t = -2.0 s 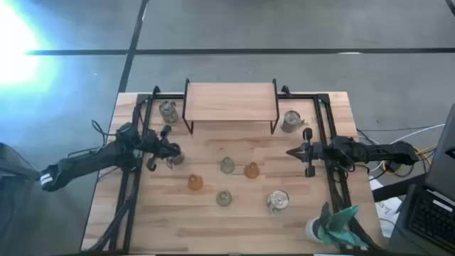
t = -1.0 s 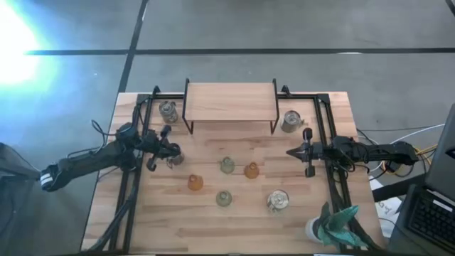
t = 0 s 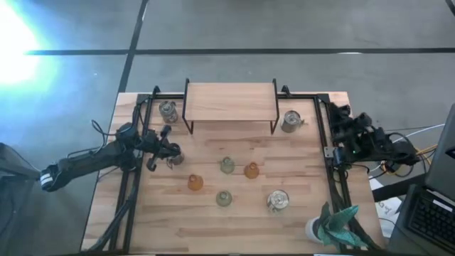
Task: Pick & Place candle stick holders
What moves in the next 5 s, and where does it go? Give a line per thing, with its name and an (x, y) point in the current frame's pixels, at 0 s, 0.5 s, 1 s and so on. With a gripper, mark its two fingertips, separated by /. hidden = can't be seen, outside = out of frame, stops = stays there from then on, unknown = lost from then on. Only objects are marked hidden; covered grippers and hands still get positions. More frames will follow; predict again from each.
robot's right gripper: (327, 102)/(327, 102) (325, 97)/(325, 97) (321, 105)/(321, 105) (308, 110)/(308, 110) (305, 114)/(305, 114) (298, 113)/(300, 111) (290, 116)/(298, 111) (293, 110)/(300, 106) (296, 118)/(302, 114) (296, 118)/(298, 117) (297, 117)/(297, 117)

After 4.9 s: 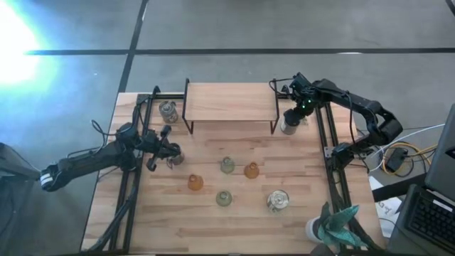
silver metal candle holder: (290, 123) (293, 119) (296, 116) (295, 115) (293, 115) (290, 109) (279, 98) (265, 90) (262, 85) stops
robot's right gripper: (297, 117)/(297, 117) (298, 113)/(298, 113) (302, 110)/(302, 110) (305, 112)/(305, 112) (303, 115)/(303, 115) (299, 100)/(299, 100) (285, 88)/(285, 88) (268, 79)/(268, 79) (266, 75)/(266, 75) stops

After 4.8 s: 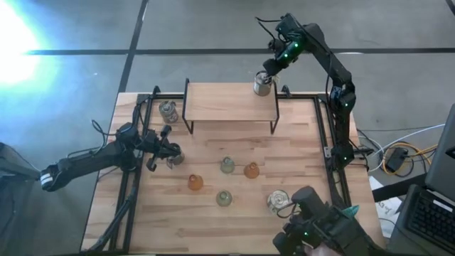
robot's right gripper: (268, 74)/(268, 74) (268, 75)/(268, 75) (267, 75)/(269, 74) (273, 64)/(277, 60) (283, 82)/(285, 77) (279, 111)/(279, 107) (272, 137)/(273, 134) (279, 158)/(279, 156) (278, 179)/(278, 179) (271, 181)/(271, 181) (266, 178)/(266, 178)

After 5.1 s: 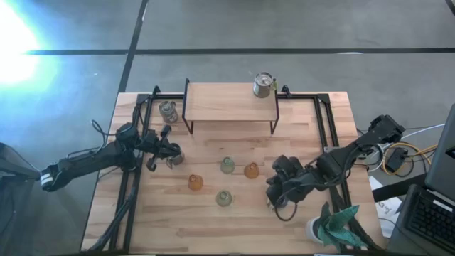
robot's left gripper: (183, 154)/(183, 155) (183, 154)/(183, 155) (183, 154)/(183, 155) (183, 153)/(182, 154) (181, 130)/(181, 131) (175, 109)/(175, 109) (163, 114)/(164, 116) (159, 116)/(165, 124) (165, 111)/(169, 121) (154, 111)/(162, 116) (158, 108)/(166, 111)
robot's right gripper: (267, 183)/(267, 183) (285, 194)/(286, 194) (284, 195)/(288, 191) (273, 185)/(276, 181) (261, 170)/(263, 168) (261, 168)/(262, 166) (261, 166)/(263, 164) stops

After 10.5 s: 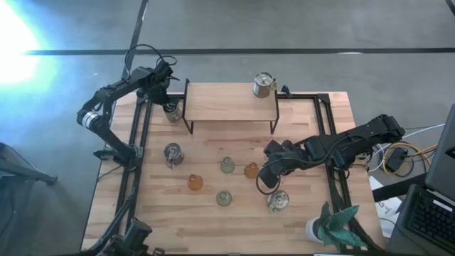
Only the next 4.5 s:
silver metal candle holder: (172, 112) (167, 105) (168, 91) (185, 85) (213, 93) (220, 95) stops
robot's left gripper: (164, 106)/(164, 106) (159, 99)/(159, 99) (153, 81)/(153, 81) (175, 78)/(175, 78) (207, 81)/(207, 81) (213, 84)/(213, 84) (216, 86)/(216, 86) (219, 77)/(222, 79) (199, 63)/(206, 69) (193, 93)/(199, 99)

